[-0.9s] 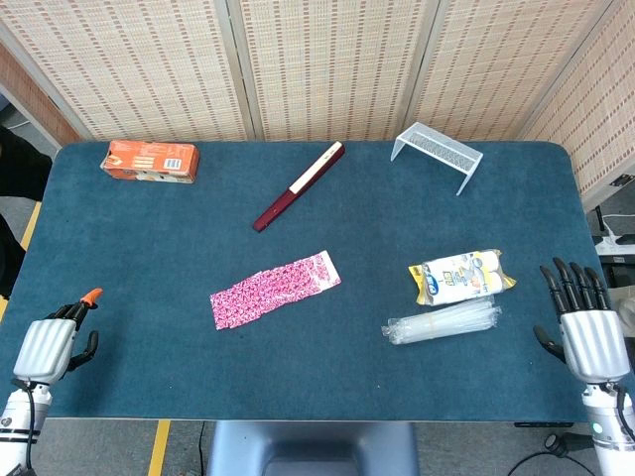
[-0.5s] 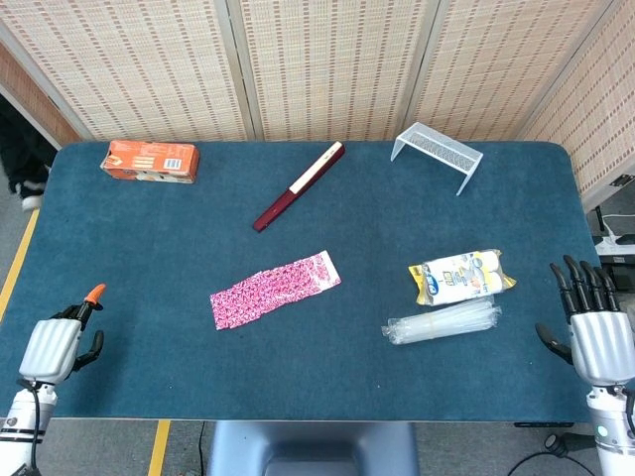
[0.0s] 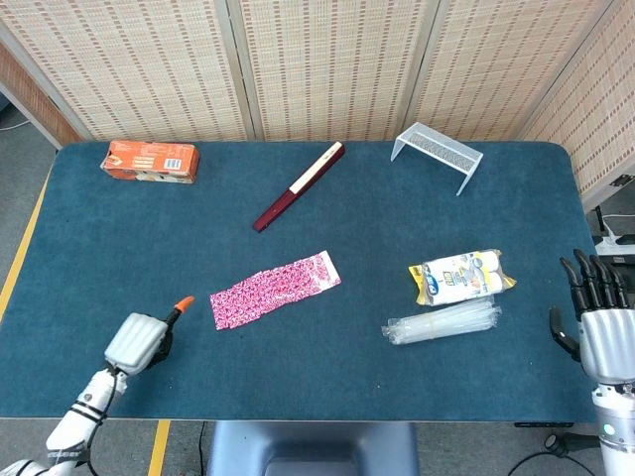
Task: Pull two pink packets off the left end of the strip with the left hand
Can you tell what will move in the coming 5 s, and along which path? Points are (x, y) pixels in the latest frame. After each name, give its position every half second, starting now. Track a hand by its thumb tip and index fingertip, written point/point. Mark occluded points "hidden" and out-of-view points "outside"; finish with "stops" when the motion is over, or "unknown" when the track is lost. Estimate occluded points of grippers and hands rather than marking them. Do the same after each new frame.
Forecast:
pink patterned packet: (225, 310) (225, 310) (225, 310) (212, 306) (187, 307) (158, 323) stops
left robot hand: (170, 333)/(192, 297) (208, 336)/(231, 306) (211, 336)/(233, 308) (196, 337)/(218, 306) (174, 337)/(191, 306) (150, 339)/(157, 318) (189, 329)/(209, 296) (200, 336)/(219, 311) (205, 334)/(225, 306) (213, 335)/(234, 306) (205, 336)/(227, 306)
right robot hand: (553, 308)/(563, 259) (553, 308)/(565, 260) (548, 310)/(555, 261) stops

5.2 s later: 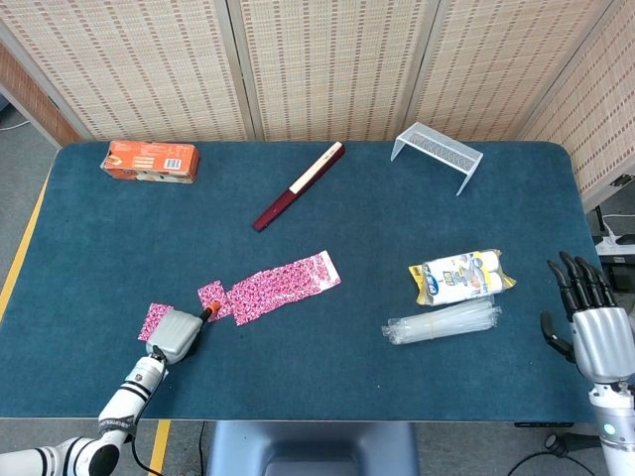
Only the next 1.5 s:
pink patterned packet: (215, 300) (202, 297) stops
left robot hand: (197, 335)/(218, 303) (183, 319)/(197, 293) (148, 327)/(162, 295) (120, 333)/(133, 297)

